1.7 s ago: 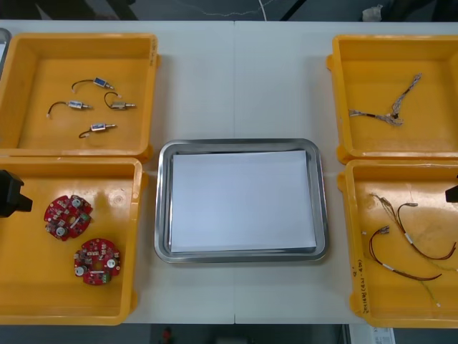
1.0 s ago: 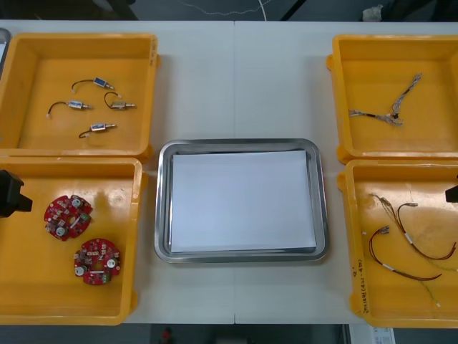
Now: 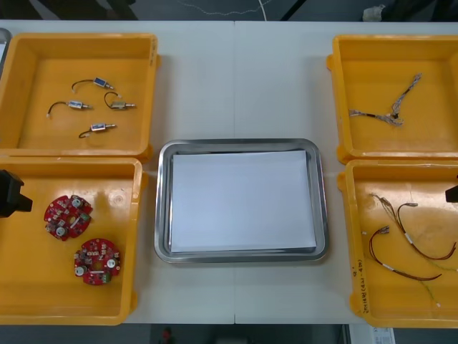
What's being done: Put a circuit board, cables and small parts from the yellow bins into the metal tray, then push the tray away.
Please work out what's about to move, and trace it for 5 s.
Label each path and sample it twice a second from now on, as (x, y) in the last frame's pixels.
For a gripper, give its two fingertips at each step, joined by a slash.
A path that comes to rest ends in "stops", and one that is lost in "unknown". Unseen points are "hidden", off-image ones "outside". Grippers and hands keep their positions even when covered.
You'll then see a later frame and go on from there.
robot's left gripper: (28, 208)/outside (28, 208)/outside (28, 208)/outside (28, 208)/outside (28, 208)/outside (28, 211)/outside (32, 206)/(4, 210) (44, 208)/(16, 210) (64, 218)/(38, 219) (76, 225)/(51, 225) (82, 232)/(58, 232)
robot's right gripper: (447, 198)/outside (447, 198)/outside (447, 198)/outside (447, 198)/outside (447, 198)/outside (446, 197)/outside (440, 214)/outside (423, 220)/(449, 218) (409, 228)/(432, 223) (412, 237)/(434, 231) (403, 242)/(424, 236)

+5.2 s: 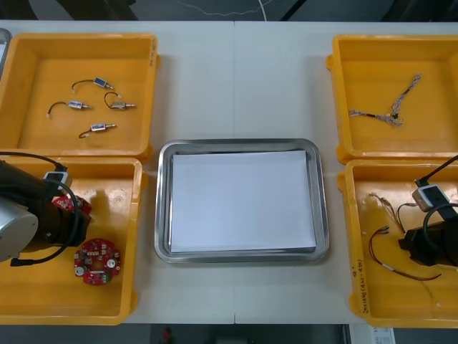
red round circuit board: (68, 217) (59, 210) (50, 204) (40, 197) (50, 181) (90, 176) (140, 183) (180, 196) (195, 210) (194, 215) (193, 220)
red, black and yellow cable: (413, 232) (414, 232) (414, 233) (415, 233) (425, 224) (449, 207) (455, 199) (456, 191) (454, 186) (451, 190) (449, 194)
robot's left gripper: (83, 232)/(60, 232) (76, 230)/(68, 230) (67, 219)/(59, 220) (41, 217)/(32, 218) (48, 202)/(40, 202) (93, 195)/(84, 195) (138, 201)/(129, 200) (189, 214)/(181, 213) (201, 229)/(194, 228) (198, 236)/(191, 235) (208, 238)/(185, 233)
robot's right gripper: (400, 243)/(421, 237) (400, 247)/(421, 241) (399, 244)/(420, 238) (408, 240)/(409, 240) (417, 229)/(418, 229) (449, 218)/(449, 218) outside outside outside outside outside

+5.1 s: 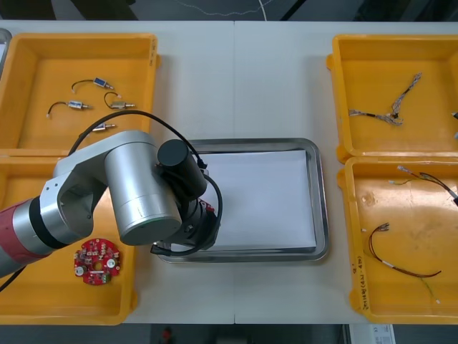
red, black and yellow cable: (448, 195) (395, 196) (342, 196) (296, 200) (282, 213) (269, 217) (264, 218) stops
robot's left gripper: (209, 238)/(186, 234) (199, 228)/(174, 224) (170, 186)/(144, 188) (129, 161)/(103, 169) (92, 142)/(67, 152) (58, 137)/(33, 149) (50, 100)/(30, 115) (57, 92)/(38, 108) (76, 94)/(60, 108) (85, 103)/(69, 117) (82, 108)/(75, 114)
robot's right gripper: (456, 203)/(457, 202) (416, 188)/(416, 188) (343, 192)/(343, 192) (293, 200)/(293, 199) (282, 214)/(282, 213) (272, 224)/(272, 224) (268, 233)/(270, 221) (268, 237)/(271, 214) (280, 204)/(287, 181) (314, 164)/(326, 140) (349, 121)/(368, 99)

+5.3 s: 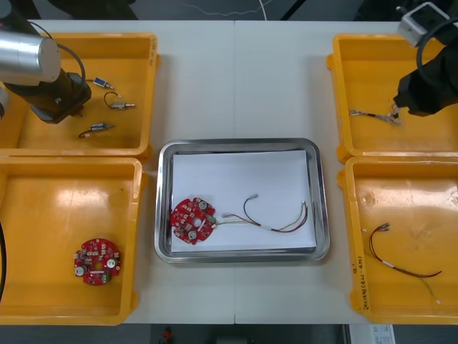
small silver solenoid: (73, 106) (69, 101) (77, 94) (111, 107) (162, 136) (183, 156) (187, 168) (189, 176) (192, 175) stops
robot's left gripper: (81, 109)/(76, 113) (78, 104)/(72, 109) (81, 91)/(74, 95) (119, 109)/(111, 112) (171, 140)/(163, 142) (192, 161)/(184, 162) (194, 174)/(186, 175) (192, 181)/(184, 182) (199, 179)/(177, 181) (198, 176)/(176, 178) (188, 155)/(165, 161)
robot's right gripper: (396, 103)/(422, 88) (431, 108)/outside (435, 89)/outside (432, 46)/(457, 54) (424, 54)/(446, 64) (407, 76)/(425, 86) (392, 81)/(408, 94) (395, 87)/(410, 100) (392, 96)/(407, 109) (390, 96)/(405, 110) (389, 98)/(405, 110)

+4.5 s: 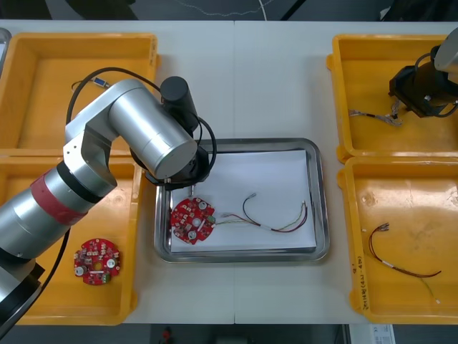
grey wire bundle: (405, 96) (405, 96) (405, 96) (406, 96) (411, 95) (424, 70) (422, 70) (365, 81) (308, 92) (272, 116) (264, 144)
robot's left gripper: (198, 176)/(176, 178) (188, 155)/(165, 161) (161, 136)/(138, 145) (122, 111)/(99, 123) (103, 95)/(83, 108) (95, 76)/(78, 91) (97, 64)/(83, 81) (108, 75)/(94, 91) (108, 76)/(95, 90) (106, 79)/(92, 93) (105, 85)/(100, 89)
robot's right gripper: (390, 96)/(405, 110) (389, 98)/(405, 110) (387, 100)/(405, 109) (396, 105)/(397, 105) (403, 103)/(404, 103) (421, 77)/(422, 77) (419, 78)/(420, 78) (378, 71)/(378, 71) (323, 99)/(323, 99) (280, 122)/(280, 121) (277, 145)/(277, 145)

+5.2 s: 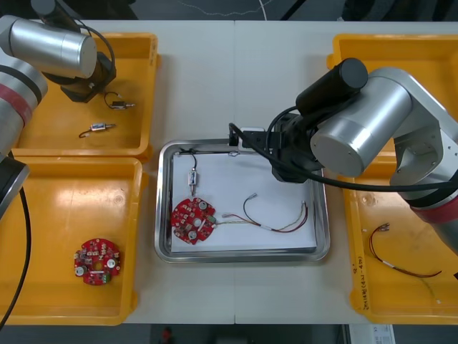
grey wire bundle: (265, 155) (266, 166) (267, 170) stops
small blue solenoid: hidden (99, 82) (101, 82) (104, 82) (112, 92) (141, 106) (187, 138) (206, 165) hidden hidden hidden
robot's left gripper: (105, 85)/(100, 89) (104, 88)/(99, 92) (105, 80)/(100, 84) (109, 81)/(102, 85) (119, 96)/(111, 99) (148, 105)/(139, 108) (196, 137)/(188, 138) (214, 172)/(206, 173) (215, 177)/(208, 178) (214, 178)/(207, 179) (222, 176)/(200, 179)
robot's right gripper: (275, 156)/(275, 155) (276, 171)/(277, 171) (277, 182)/(278, 161) (279, 188)/(279, 165) (308, 185)/(312, 162) (346, 154)/(366, 136) (407, 171)/(434, 161) (454, 173)/outside (453, 180)/outside (449, 183)/outside (444, 188)/outside

